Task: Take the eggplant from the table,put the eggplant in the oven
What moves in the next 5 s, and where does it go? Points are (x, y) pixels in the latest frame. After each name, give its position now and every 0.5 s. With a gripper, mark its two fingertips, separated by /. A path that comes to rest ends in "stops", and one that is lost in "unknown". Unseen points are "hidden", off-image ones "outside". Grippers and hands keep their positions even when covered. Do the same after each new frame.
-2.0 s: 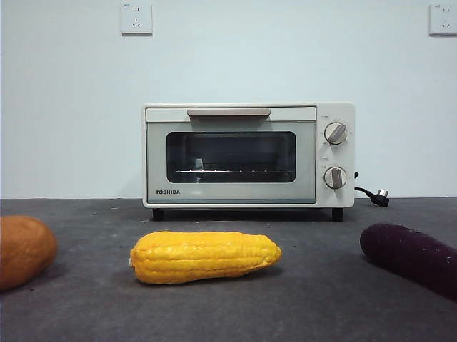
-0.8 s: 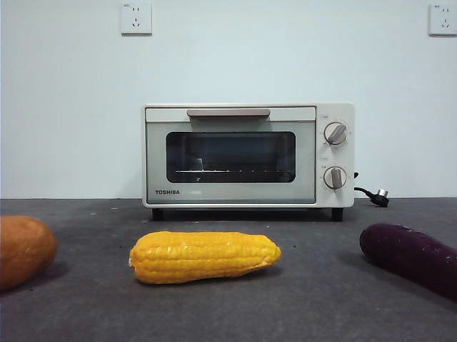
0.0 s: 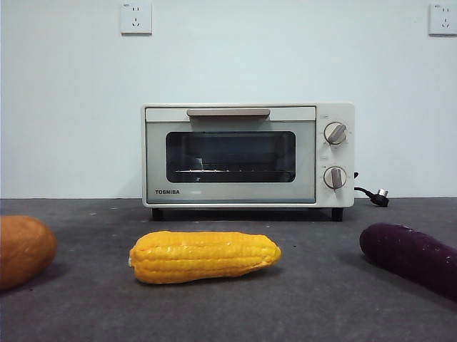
white oven door with window: (230, 155) (230, 155) (230, 155) (230, 155) (230, 155) (230, 155) (230, 155) (230, 155) (230, 165) (228, 196) (228, 209)
left gripper: outside outside (180, 38)/(178, 43) (207, 72)/(205, 76) (214, 96)/(212, 100) (214, 105)/(212, 108) (221, 106)/(219, 109) (254, 107)/(252, 112) (274, 126)/(271, 130) (302, 154)/(299, 159) (296, 121)/(293, 126)

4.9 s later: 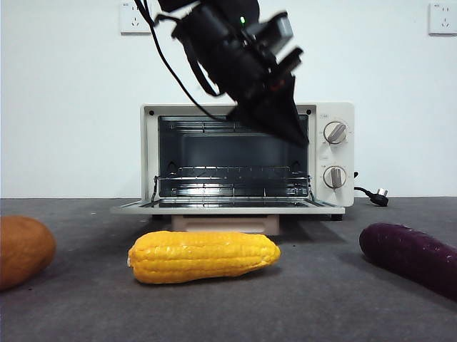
left gripper: (309, 142)/(306, 147) (243, 43)/(241, 48) outside outside outside outside outside outside outside outside outside
right gripper: outside outside outside outside outside outside (406, 141)/(456, 143) (425, 248)/(456, 243) (447, 295)/(456, 284) (456, 274)/(456, 263) (447, 239)/(456, 233)

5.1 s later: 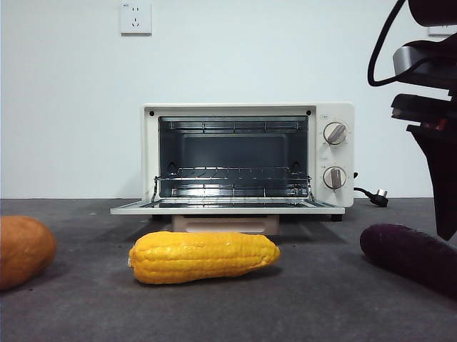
purple eggplant: (426, 263) (426, 263) (426, 263) (424, 265) (421, 256) (371, 146) (258, 147) (253, 151) (275, 149) (271, 163) (271, 163)
right gripper: (444, 239)/(456, 234) (444, 280)/(456, 272) (445, 287)/(456, 277) (455, 289)/(456, 283) (449, 289)/(455, 282) (386, 161)/(418, 157) (260, 157)/(286, 163) (244, 157)/(260, 166) (263, 155)/(273, 164) (260, 151)/(278, 168) (267, 144)/(289, 160)

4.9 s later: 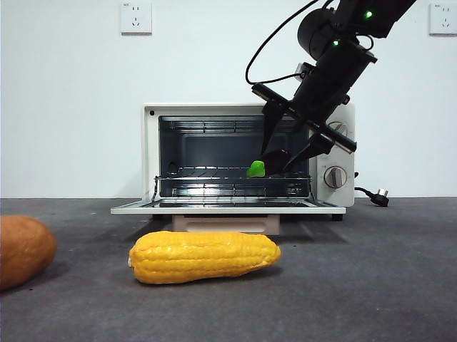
white oven door with window: (228, 209) (228, 209) (228, 209) (228, 209) (228, 209) (228, 209) (228, 209) (228, 209) (228, 209) (228, 208) (229, 189)
left gripper: outside outside outside outside (64, 28)/(59, 35) (82, 119)/(79, 125) (95, 173)/(92, 179) (107, 206)/(103, 211) (117, 221)/(113, 227) (128, 221)/(125, 228) (138, 200)/(135, 206)
right gripper: (261, 155)/(283, 171) (305, 64)/(333, 80) outside outside outside outside outside outside outside outside outside

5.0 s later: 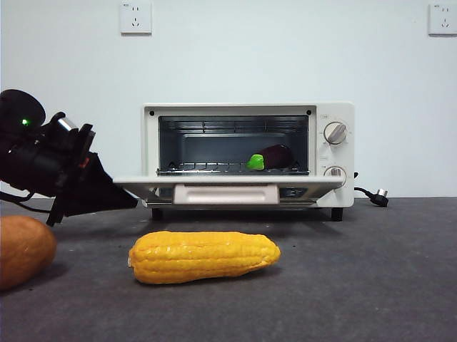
white oven door with window: (228, 190) (229, 170) (229, 157) stops
left gripper: (138, 202)/(135, 207) (147, 174)/(144, 179) (154, 150)/(152, 155) (157, 130)/(155, 135) (161, 137)/(159, 142) (155, 101)/(153, 106) outside outside outside outside outside

